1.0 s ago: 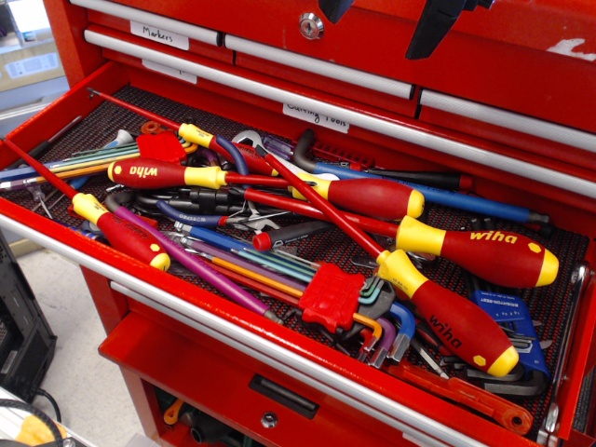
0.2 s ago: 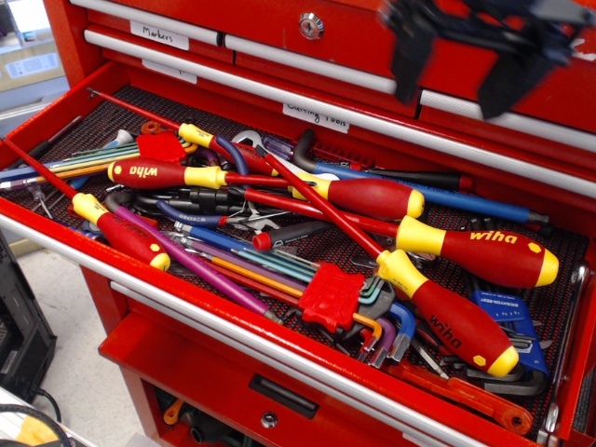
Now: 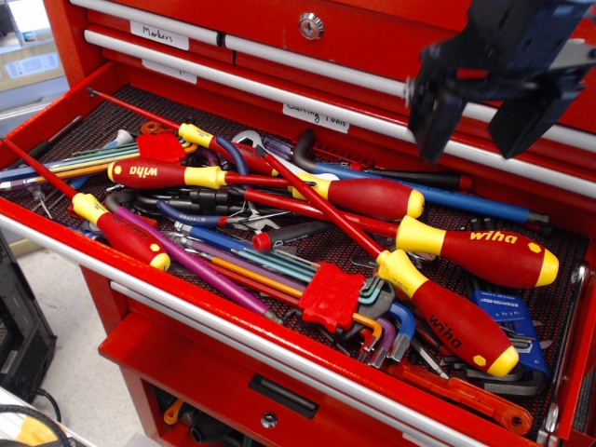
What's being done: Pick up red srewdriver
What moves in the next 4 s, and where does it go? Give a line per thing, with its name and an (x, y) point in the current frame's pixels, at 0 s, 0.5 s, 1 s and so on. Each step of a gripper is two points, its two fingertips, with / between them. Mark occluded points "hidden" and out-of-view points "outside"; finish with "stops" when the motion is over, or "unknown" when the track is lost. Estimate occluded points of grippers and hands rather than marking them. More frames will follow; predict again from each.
large red and yellow flathead screwdriver: (449, 244) (449, 244) (449, 244) (449, 244) (451, 246) (453, 237) (456, 228) (467, 143) (473, 97)
medium red and yellow screwdriver: (356, 196) (356, 196) (356, 196) (356, 196) (356, 197) (354, 200) (352, 204) (354, 209) (354, 209)
black robot gripper: (428, 160)/(507, 156) (443, 216)/(492, 186) (426, 242)/(453, 210) (433, 271)/(457, 232) (442, 277)/(460, 242) (432, 261)/(454, 229) (421, 244)/(447, 216) (416, 145)/(446, 126) (419, 95)/(451, 78)

